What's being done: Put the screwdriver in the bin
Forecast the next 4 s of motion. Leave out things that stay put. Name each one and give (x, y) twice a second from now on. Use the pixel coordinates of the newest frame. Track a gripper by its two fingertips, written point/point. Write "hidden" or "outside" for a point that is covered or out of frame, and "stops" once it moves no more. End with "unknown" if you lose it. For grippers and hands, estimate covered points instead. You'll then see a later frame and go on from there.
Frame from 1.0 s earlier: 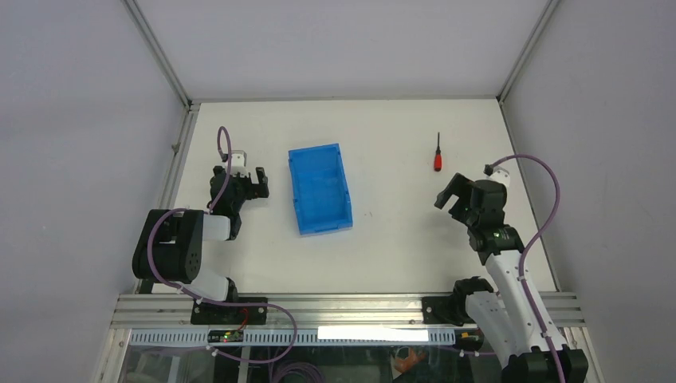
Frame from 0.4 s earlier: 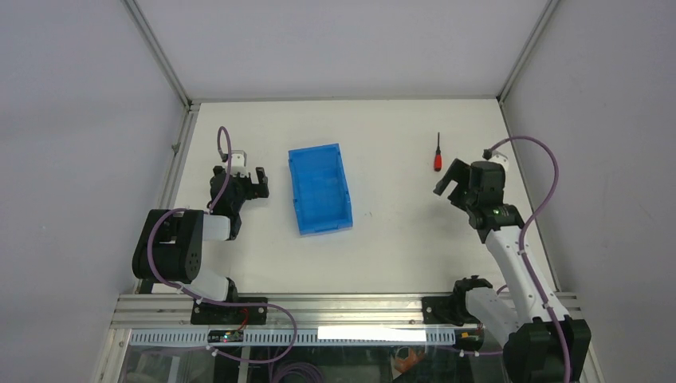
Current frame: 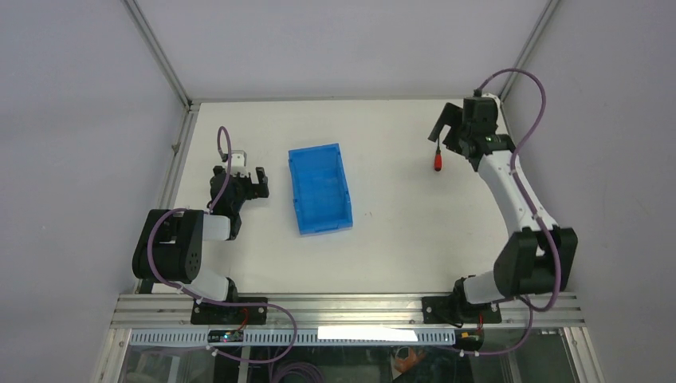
red-handled screwdriver: (437, 152) (437, 152) (438, 153) (388, 144) (331, 158) (323, 200) stops
robot's right gripper: (435, 135)/(463, 148) (432, 155)/(455, 163) (438, 162)/(439, 162) (417, 138)/(421, 138) (331, 161)/(335, 160) (325, 207)/(328, 206) (316, 208)/(328, 204) (326, 163)/(358, 156) (451, 163)/(483, 175)

